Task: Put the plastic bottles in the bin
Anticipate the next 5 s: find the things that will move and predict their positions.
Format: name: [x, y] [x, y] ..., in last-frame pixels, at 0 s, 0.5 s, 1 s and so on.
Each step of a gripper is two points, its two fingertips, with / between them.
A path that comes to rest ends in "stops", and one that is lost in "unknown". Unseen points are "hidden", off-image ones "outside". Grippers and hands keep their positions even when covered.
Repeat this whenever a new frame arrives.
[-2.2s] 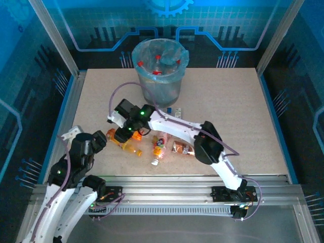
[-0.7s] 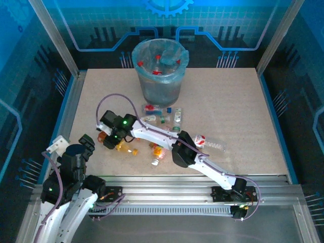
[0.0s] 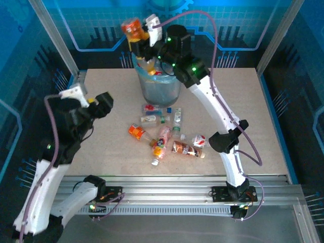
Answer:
orange bottle with yellow cap: [139, 46] [152, 46] [150, 56] [153, 55] [156, 62] [159, 67] [159, 69] [160, 71] stops
robot's left gripper: [93, 99]/[108, 94] [109, 93]/[122, 89] [110, 94]/[123, 90] [110, 95]/[123, 91] [110, 96]/[123, 92] [110, 96]/[123, 92] [110, 97]/[124, 93] [112, 98]/[125, 94] [131, 105]/[145, 106] [159, 123]/[172, 128] [159, 128]/[171, 133]
robot's right gripper: [130, 42]/[137, 36] [144, 42]/[152, 37] [142, 53]/[150, 48] [145, 48]/[152, 43] [143, 58]/[153, 50] [145, 49]/[153, 43] [148, 60]/[153, 57] [150, 64]/[156, 58] [168, 51]/[179, 44] [187, 111]/[200, 105] [188, 114]/[200, 109]

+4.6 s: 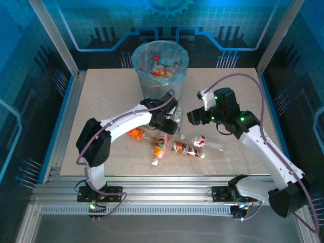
pink bottle with white cap: [161, 144] [161, 144] [161, 144] [161, 142] [160, 137] [155, 126] [151, 89] [156, 57] [155, 65] [154, 72] [153, 76]
robot's left gripper: [159, 125]/[171, 130] [159, 128]/[171, 133] [159, 129]/[169, 132] [159, 129]/[169, 131] [160, 128]/[168, 130] [152, 111]/[162, 113] [136, 69]/[148, 72] [146, 27]/[159, 29] [152, 48]/[164, 50] [140, 43]/[157, 45] [147, 51]/[157, 51]
robot's right gripper: [189, 114]/[202, 108] [188, 114]/[200, 109] [187, 114]/[200, 108] [187, 113]/[200, 107] [187, 113]/[200, 106] [187, 108]/[199, 102] [187, 102]/[199, 95] [185, 101]/[197, 94] [187, 101]/[200, 93] [186, 102]/[198, 94] [182, 103]/[194, 96]

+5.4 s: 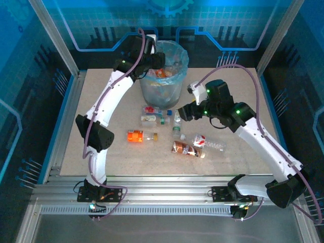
clear bottle with red and white label: [205, 143] [205, 143] [205, 143] [208, 141] [209, 139] [210, 132] [201, 109] [174, 80] [155, 58] [161, 62] [163, 65]
robot's left gripper: [151, 58]/[161, 59] [146, 79]/[159, 82] [147, 105]/[158, 109] [146, 105]/[158, 109] [144, 104]/[155, 107] [125, 98]/[139, 101] [111, 92]/[126, 93] [112, 89]/[128, 89] [104, 92]/[120, 93] stops
robot's right gripper: [180, 110]/[192, 102] [187, 134]/[199, 123] [192, 142]/[202, 130] [195, 139]/[206, 129] [196, 136]/[207, 128] [197, 132]/[206, 126] [190, 104]/[199, 97] [155, 60]/[165, 50] [149, 54]/[157, 47] [158, 60]/[167, 55] [155, 54]/[168, 48]

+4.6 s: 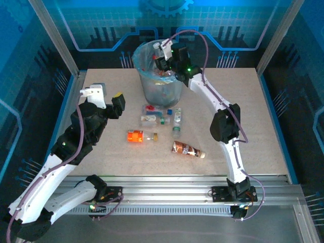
clear bottle with red and white label: [162, 62] [163, 65] [164, 68] [165, 71] [167, 75] stops
brown coffee bottle: [187, 150] [187, 150] [187, 150] [187, 150] [187, 150] [187, 150] [187, 150] [187, 150] [187, 151] [187, 151] [185, 140]
robot's left gripper: [103, 93]/[119, 93] [102, 93]/[119, 93] [103, 93]/[120, 93] [104, 95]/[120, 94] [108, 100]/[124, 101] [114, 104]/[129, 106] [154, 119]/[165, 131] [190, 141]/[191, 156] [190, 143]/[190, 157] [186, 144]/[185, 156] [185, 142]/[185, 151]
robot's right gripper: [158, 59]/[167, 54] [154, 52]/[167, 45] [152, 50]/[159, 45] [158, 61]/[163, 57] [161, 65]/[166, 62] [164, 47]/[176, 40] [189, 98]/[200, 91] [212, 128]/[227, 125] [216, 135]/[231, 133] [219, 133]/[234, 133] [219, 131]/[234, 132]

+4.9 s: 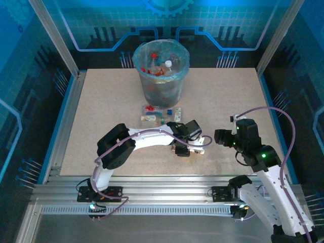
brown coffee bottle: [187, 148] [177, 104] [162, 69] [158, 65] [158, 66] [163, 68] [167, 67] stops
robot's left gripper: [186, 143]/[185, 153] [184, 117]/[187, 127] [149, 48]/[159, 51] [146, 55]/[158, 56] [146, 56]/[158, 57] [148, 59]/[158, 59] [153, 63]/[163, 64] [155, 63]/[165, 64] [157, 47]/[171, 49] [142, 91]/[155, 93] [130, 117]/[143, 118]
robot's right gripper: [218, 132]/[234, 132] [218, 108]/[231, 108] [188, 82]/[201, 80] [177, 80]/[190, 76] [177, 80]/[191, 76] [176, 81]/[190, 77] [175, 82]/[189, 78] [175, 84]/[189, 80] [177, 92]/[190, 87] [174, 113]/[187, 109] [171, 123]/[183, 120]

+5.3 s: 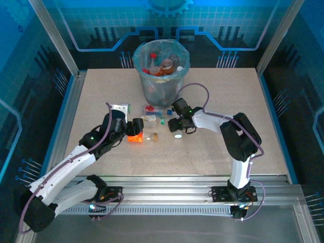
clear bottle with green and white label: [178, 122] [180, 122] [180, 124] [177, 121] [173, 117] [169, 108] [162, 79] [157, 56] [157, 63] hidden hidden
robot's left gripper: [128, 120]/[141, 120] [127, 118]/[141, 118] [143, 111]/[158, 111] [163, 115]/[174, 115] [166, 114]/[173, 114] [154, 99]/[162, 99] [140, 46]/[150, 47] [148, 49]/[159, 51] [145, 55]/[159, 59] [147, 57]/[157, 59] [151, 63]/[159, 65]
robot's right gripper: [173, 127]/[184, 123] [176, 126]/[185, 123] [178, 130]/[185, 125] [174, 130]/[180, 123] [173, 131]/[179, 123] [171, 127]/[183, 114] [175, 119]/[190, 107] stops

